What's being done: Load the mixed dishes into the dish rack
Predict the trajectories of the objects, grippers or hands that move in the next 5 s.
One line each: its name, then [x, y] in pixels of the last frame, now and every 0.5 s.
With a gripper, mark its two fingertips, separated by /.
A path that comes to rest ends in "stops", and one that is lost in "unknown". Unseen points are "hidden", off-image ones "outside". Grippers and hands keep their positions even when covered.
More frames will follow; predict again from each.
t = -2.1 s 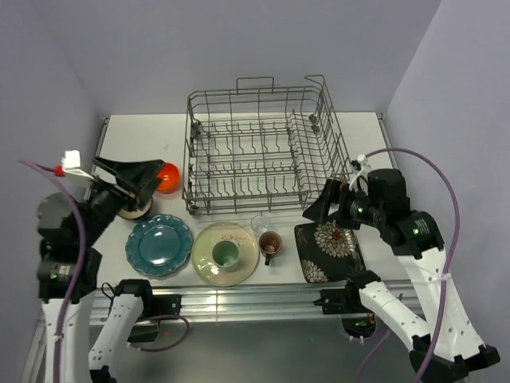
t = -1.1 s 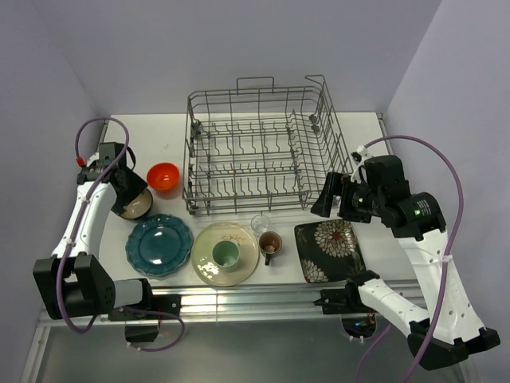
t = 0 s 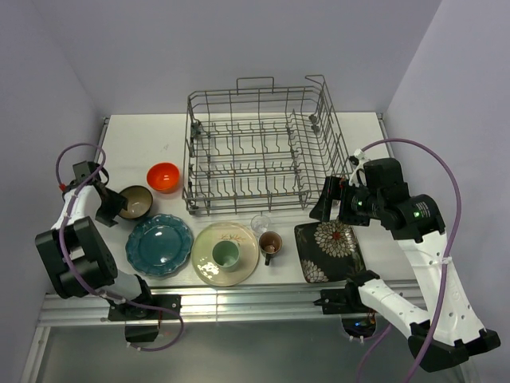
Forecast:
blue bowl with tan interior: [134, 203] [131, 200] [157, 189] [195, 174] [226, 170] [238, 179] hidden hidden [248, 190] [251, 182] [258, 170]
robot's left gripper: [116, 222]/[124, 210] [122, 213]/[122, 213] [115, 199]/[115, 198] [159, 118]/[159, 118] [205, 176]/[206, 176] [225, 186]/[225, 186] [226, 187]/[226, 187] [225, 189]/[226, 188] [229, 190]/[230, 190] [225, 184]/[236, 183] [181, 148]/[208, 133]
robot's right gripper: [311, 214]/[336, 218] [310, 214]/[336, 218] [306, 206]/[331, 209] [292, 180]/[315, 181] [234, 182]/[252, 168] [221, 203]/[236, 187] [234, 208]/[245, 193] [238, 208]/[246, 195] [238, 212]/[239, 212] [239, 208]/[240, 206] [241, 195]/[242, 193]

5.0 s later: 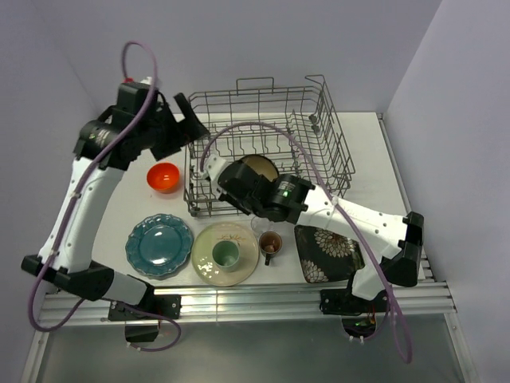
blue bowl with tan interior: [257, 173] [260, 128] [231, 120] [245, 114] [244, 119] [245, 121] [250, 131] [251, 134] stops
robot's left gripper: [181, 148]/[208, 133] [188, 142]/[209, 125] [188, 145]/[209, 131] [184, 150]/[204, 135] [184, 152]/[203, 136] [182, 152]/[201, 136] [184, 156]/[202, 138] [168, 175]/[188, 153] [162, 195]/[182, 172] [159, 204]/[178, 183] [138, 215]/[150, 191]
robot's right gripper: [241, 195]/[242, 193] [240, 124]/[241, 124] [223, 105]/[224, 106] [243, 101]/[244, 102] [242, 110]/[243, 111] [245, 109]/[245, 110] [248, 113]/[251, 124] [247, 111]/[254, 123] [242, 119]/[253, 129] [250, 126]/[266, 136] [255, 121]/[273, 131]

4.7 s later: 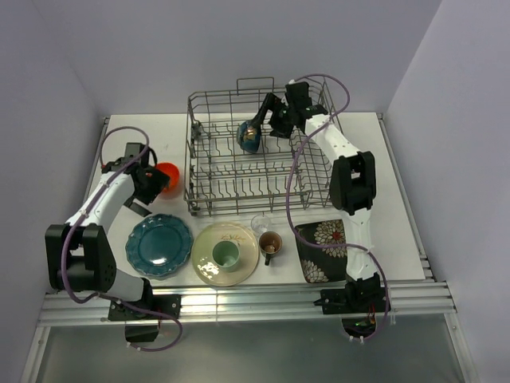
orange bowl: [163, 177] [163, 177] [163, 177] [163, 177] [163, 177] [159, 176] [159, 173] [151, 164] [150, 139] [173, 145] [191, 186]
robot's left gripper: [151, 211]/[166, 189] [132, 209]/[143, 185] [136, 197]/[146, 174] [131, 186]/[143, 165] [138, 189]/[152, 171] [140, 180]/[147, 172] [143, 187]/[150, 180] [145, 183]/[145, 183] [148, 158]/[148, 158] [165, 156]/[165, 156] [181, 198]/[182, 198]
robot's right gripper: [252, 124]/[270, 134] [257, 109]/[275, 120] [244, 113]/[264, 121] [232, 123]/[253, 129] [233, 124]/[254, 129] [233, 131]/[255, 136] [225, 136]/[248, 137] [217, 149]/[241, 147] [211, 156]/[236, 150] [210, 170]/[231, 156] [209, 222]/[217, 197]

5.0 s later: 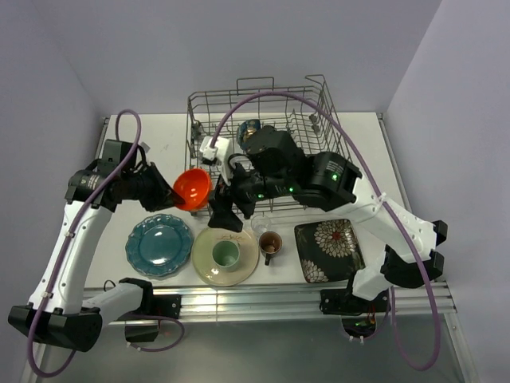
orange bowl: [192, 189] [186, 221] hidden hidden [198, 243] [206, 238] hidden [261, 120] [253, 111] [230, 110] [219, 115]
robot's left gripper: [182, 201]/[183, 201] [184, 233]/[185, 233] [181, 252]/[181, 252] [184, 258]/[184, 258] [185, 252]/[186, 252] [180, 247]/[203, 234] [185, 205]/[207, 189] [203, 187]/[218, 167] [201, 174]/[218, 155] [183, 163]/[204, 145] [180, 164]/[200, 145]
robot's right gripper: [208, 225]/[216, 200] [201, 259]/[205, 234] [192, 277]/[195, 252] [194, 275]/[196, 258] [194, 270]/[194, 270] [202, 262]/[202, 260] [212, 235]/[212, 234] [247, 132]/[248, 131] [249, 103]/[249, 103] [223, 97]/[223, 98] [215, 102]/[215, 103]

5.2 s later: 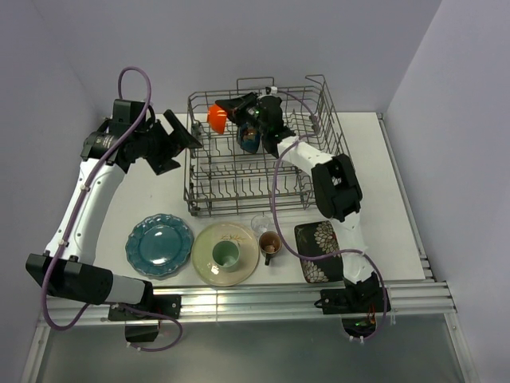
orange bowl: [218, 118] [218, 125] [220, 126] [224, 130] [222, 139] stops
light green cup: [226, 255] [226, 255] [226, 255] [226, 255] [226, 255] [226, 255] [226, 255] [226, 255] [226, 255] [226, 255] [222, 237]
robot's left gripper: [180, 164]/[200, 145] [178, 167]/[198, 148] [180, 169]/[200, 150] [181, 170]/[200, 151] [181, 173]/[200, 154] [187, 189]/[208, 175] [180, 222]/[202, 209] [188, 249]/[209, 237] [200, 259]/[222, 251] [209, 265]/[222, 261] [211, 246]/[214, 245]
robot's right gripper: [217, 103]/[217, 104] [217, 110]/[217, 110] [217, 114]/[217, 115] [219, 106]/[228, 122] [220, 112]/[234, 125] [231, 110]/[252, 120] [248, 147]/[272, 150] [275, 196]/[299, 194] [291, 201]/[315, 200] [295, 206]/[320, 206] [293, 206]/[318, 205]

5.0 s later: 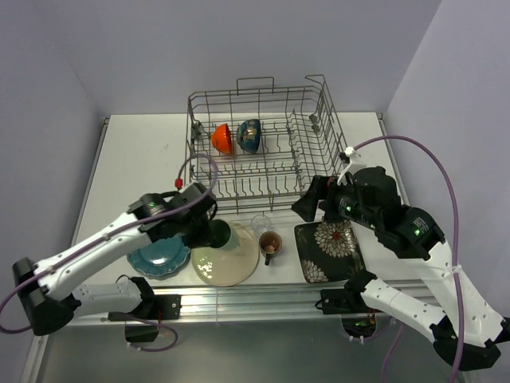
light green cup: [222, 235] [252, 220] [251, 209] [251, 201] [251, 198] [247, 192] [261, 167] [274, 141] [286, 117] [284, 119] [281, 128]
robot's left gripper: [212, 243]/[214, 243] [243, 227]/[244, 226] [249, 213]/[249, 212] [250, 210]/[250, 209] [251, 209]/[251, 207] [250, 205]/[248, 196] [198, 183]/[206, 159] [191, 199]/[206, 176] [194, 201]/[209, 179] [193, 206]/[209, 185] [192, 209]/[209, 189]
robot's right gripper: [292, 206]/[317, 205] [270, 210]/[280, 205] [273, 218]/[277, 212] [268, 211]/[271, 208] [264, 198]/[260, 198] [258, 190]/[255, 192] [256, 130]/[263, 137] [269, 110]/[287, 115] [278, 115]/[297, 117] [276, 116]/[295, 117] [270, 123]/[292, 124]

